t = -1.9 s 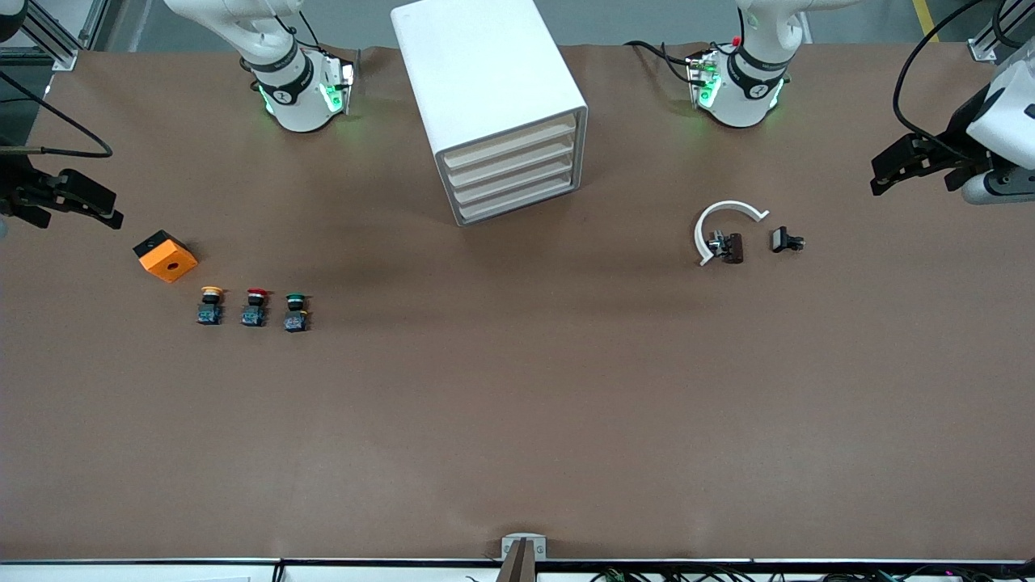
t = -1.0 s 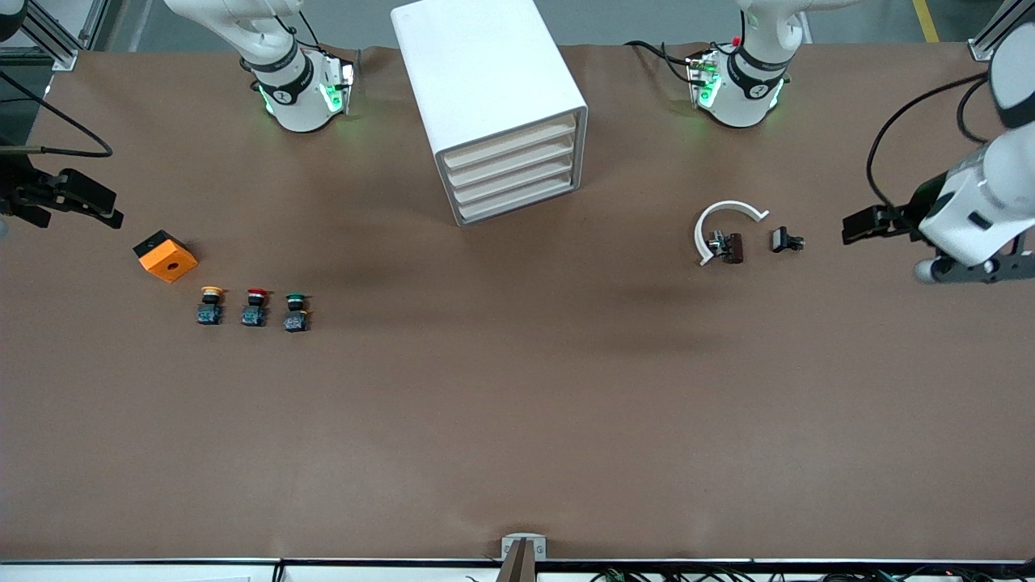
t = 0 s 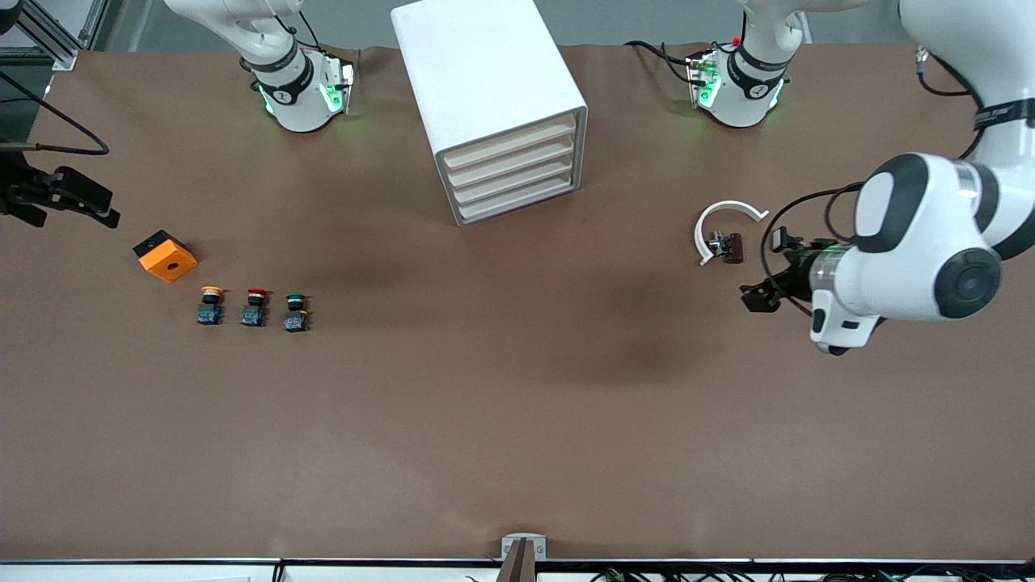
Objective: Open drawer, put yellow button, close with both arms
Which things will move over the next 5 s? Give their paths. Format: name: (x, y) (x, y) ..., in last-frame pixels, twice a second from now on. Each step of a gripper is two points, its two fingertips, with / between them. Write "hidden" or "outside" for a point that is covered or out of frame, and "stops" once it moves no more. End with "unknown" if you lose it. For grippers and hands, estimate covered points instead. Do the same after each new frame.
white drawer: (496, 94) (496, 94) (496, 94) (496, 94) (496, 94) (496, 94) (496, 94) (506, 125) (517, 159) (524, 181) (524, 181)
robot's left gripper: (745, 290)/(785, 258) (678, 291)/(696, 245) (637, 243)/(651, 197) (599, 194)/(602, 151) (562, 177)/(560, 148) (529, 160)/(527, 139) (510, 144)/(509, 133) (530, 177)/(529, 173) (551, 220)/(550, 213) (582, 268)/(581, 233) (662, 321)/(670, 274)
robot's right gripper: (46, 220)/(114, 221) (28, 216)/(97, 220) (20, 241)/(91, 246) (80, 287)/(137, 289) (111, 316)/(162, 316) (142, 308)/(189, 307) (160, 304)/(205, 302) (179, 307)/(221, 305) (187, 310)/(228, 307) (203, 312)/(221, 311) (191, 323)/(210, 322)

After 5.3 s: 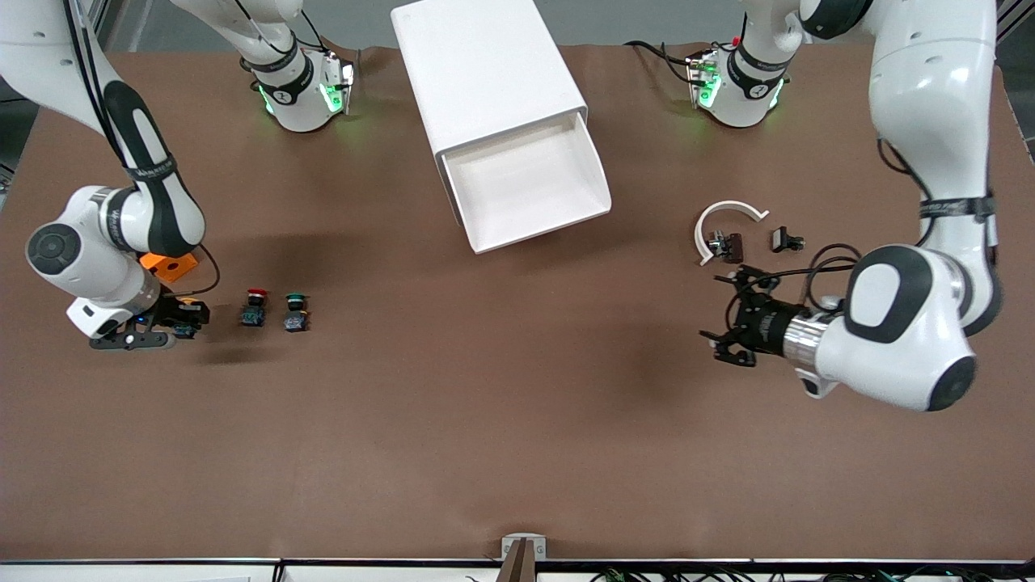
yellow push button: (186, 318) (169, 297) (256, 241) (350, 183) (447, 144) (507, 155) (525, 172) (530, 188) stops
robot's left gripper: (704, 330)/(717, 280) (794, 332)/(819, 282) (889, 301)/(939, 271) (945, 264)/(1002, 243) (928, 251)/(992, 232) (924, 251)/(987, 232) (916, 251)/(980, 233) (911, 251)/(974, 234) (899, 248)/(963, 233) (840, 252)/(901, 238) (755, 257)/(812, 246)
robot's right gripper: (177, 326)/(197, 325) (159, 302)/(182, 302) (209, 242)/(234, 246) (325, 186)/(349, 196) (431, 145)/(450, 159) (509, 150)/(522, 165) (518, 179)/(530, 195) (522, 192)/(534, 208) (516, 177)/(542, 211) (453, 147)/(485, 189) (324, 151)/(368, 190)

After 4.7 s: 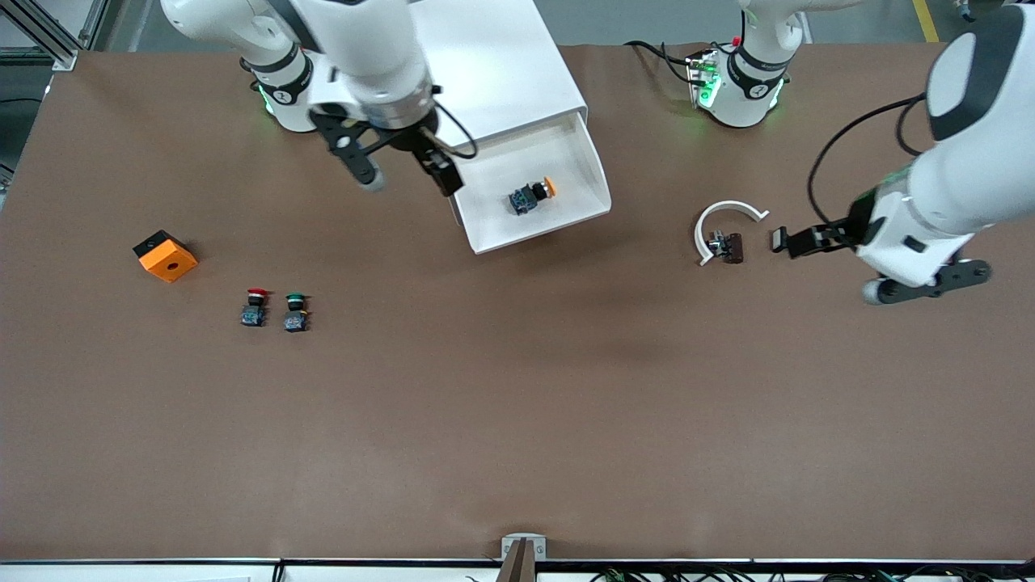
yellow push button: (530, 196) (530, 196) (530, 196) (530, 196) (530, 196) (530, 196) (520, 170) (513, 150) hidden hidden hidden
white drawer: (524, 181) (524, 181) (524, 181) (524, 181) (524, 181) (524, 181) (516, 155) (507, 128) (502, 112) (497, 95) (496, 94)
robot's left gripper: (791, 252)/(850, 239) (748, 258)/(805, 247) (734, 271)/(788, 259) (689, 286)/(741, 277) (638, 280)/(688, 277) (582, 253)/(630, 250) (539, 227)/(585, 224) (497, 178)/(542, 178) (496, 171)/(539, 171) (536, 230)/(581, 221) (645, 302)/(692, 290)
robot's right gripper: (411, 148)/(447, 189) (270, 150)/(318, 185) (189, 176)/(242, 201) (138, 207)/(192, 219) (122, 227)/(179, 230) (127, 204)/(185, 206) (105, 195)/(165, 194) (69, 172)/(135, 171) (56, 174)/(124, 173) stops

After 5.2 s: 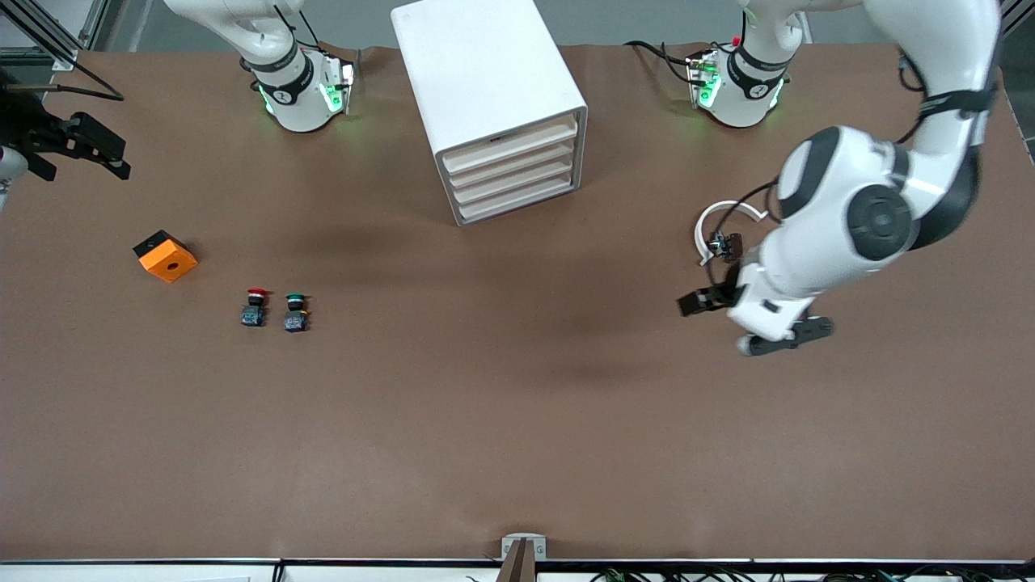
robot's left gripper: (686, 310)/(734, 297) (816, 308)/(869, 291) (880, 243)/(947, 228) (897, 193)/(965, 182) (872, 174)/(939, 168) (870, 176)/(936, 170) (858, 178)/(923, 170) (855, 179)/(921, 172) (860, 178)/(926, 171) stops

